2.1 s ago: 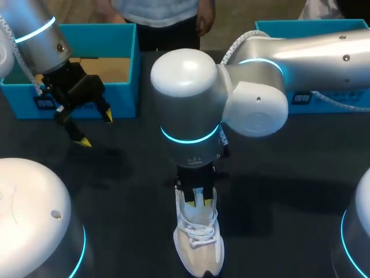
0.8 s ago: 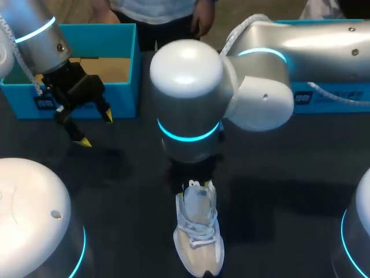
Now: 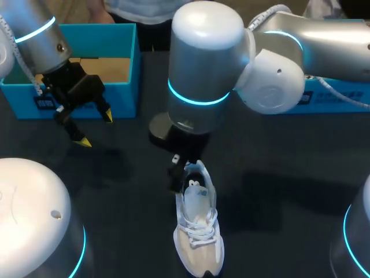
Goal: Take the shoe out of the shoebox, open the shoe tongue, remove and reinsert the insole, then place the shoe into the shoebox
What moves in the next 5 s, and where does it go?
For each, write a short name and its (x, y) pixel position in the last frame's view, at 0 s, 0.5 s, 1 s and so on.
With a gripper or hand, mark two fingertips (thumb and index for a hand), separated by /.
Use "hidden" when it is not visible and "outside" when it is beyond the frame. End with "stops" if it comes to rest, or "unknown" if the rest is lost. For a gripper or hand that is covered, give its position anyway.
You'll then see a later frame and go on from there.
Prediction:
white and beige sneaker: (198, 220) (198, 220) (198, 220) (198, 220) (198, 220) (198, 220) (197, 219) (203, 207) (210, 188) (213, 182) (226, 160)
hand on the left: (114, 25)/(106, 34) (103, 26)/(95, 35) (96, 26)/(88, 35) (88, 26)/(80, 35) (82, 26)/(75, 35) (82, 26)/(75, 35) (83, 26)/(76, 35) (81, 26)/(73, 35) (79, 26)/(72, 35) outside outside
hand on the right: outside outside outside (158, 32)/(164, 41) (157, 32)/(161, 41) (155, 32)/(160, 41) (155, 33)/(160, 41) (154, 35)/(159, 44) (151, 36)/(157, 45) (152, 36)/(157, 45) (156, 34)/(161, 43)
robot's left gripper: (107, 123)/(89, 145) (107, 123)/(89, 145) (107, 123)/(89, 145) (107, 123)/(89, 145) (107, 123)/(89, 145) (107, 123)/(89, 145) (107, 123)/(89, 145) (107, 123)/(89, 145) (107, 123)/(89, 145) (107, 123)/(89, 145) (96, 119)/(86, 140)
robot's right gripper: (176, 192)/(191, 165) (190, 182)/(194, 151) (189, 175)/(190, 146) (191, 176)/(192, 149) (193, 176)/(193, 151) (194, 178)/(193, 158) (193, 174)/(193, 170) (197, 161)/(197, 157) (201, 135)/(201, 131) (204, 134)/(204, 130) (217, 113)/(216, 108)

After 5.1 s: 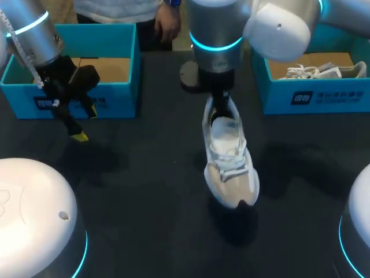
white and beige sneaker: (230, 154) (255, 118) (261, 104) (275, 86) (288, 69) (293, 58) (300, 46) (312, 30) (316, 24) (313, 20) (305, 15)
hand on the right: (157, 33)/(162, 42) (153, 33)/(159, 42) (156, 27)/(162, 35) outside outside outside (129, 2)/(142, 6) (127, 2)/(136, 7) (132, 5)/(128, 14) (135, 6)/(132, 14) (138, 6)/(134, 14)
robot's left gripper: (93, 118)/(85, 139) (68, 110)/(73, 125) (40, 106)/(58, 113) (34, 105)/(57, 111) (6, 99)/(32, 100) outside/(23, 90) outside/(23, 87) stops
robot's right gripper: (220, 107)/(220, 102) (240, 78)/(239, 74) (246, 64)/(245, 60) (253, 60)/(252, 56) (277, 28)/(277, 24) (285, 16)/(284, 12) (285, 14)/(284, 10) outside outside outside (337, 12)/(340, 10)

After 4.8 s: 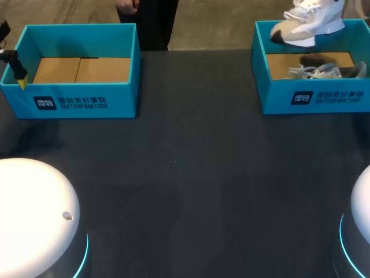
white and beige sneaker: (311, 19) (300, 12) (299, 10) (305, 13) (308, 21) (310, 30) (312, 33) (314, 33) (315, 32) (316, 34) (315, 36)
robot's right gripper: (337, 9)/(340, 7) (335, 16)/(340, 15) (337, 17)/(341, 17) (348, 23)/(352, 23) (346, 29)/(351, 29) (351, 37)/(355, 37) (352, 41)/(356, 41) (352, 37)/(356, 36) (354, 37)/(358, 37) stops

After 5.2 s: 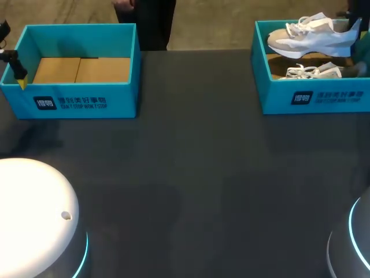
white and beige sneaker: (315, 38) (315, 41) (314, 44) (312, 47) (310, 50) (309, 54) stops
hand on the left: outside outside outside outside outside outside outside outside (102, 19)/(94, 26) (57, 25)/(49, 33) (33, 27)/(23, 35)
hand on the right: (134, 4)/(131, 11) (134, 5)/(130, 12) (135, 5)/(131, 12) (139, 5)/(134, 11) (142, 5)/(138, 10) (143, 6)/(139, 15) (150, 4)/(147, 12) (164, 3)/(157, 9) outside (109, 6)/(113, 9) (138, 2)/(142, 6)
robot's right gripper: (355, 39)/(359, 38) (353, 41)/(358, 41) (354, 44)/(358, 43) (352, 47)/(356, 46) (348, 50)/(352, 50) (346, 56)/(350, 55) (344, 59)/(348, 58) (338, 56)/(352, 55) (336, 43)/(363, 41) (339, 29)/(368, 28) (331, 36)/(361, 37)

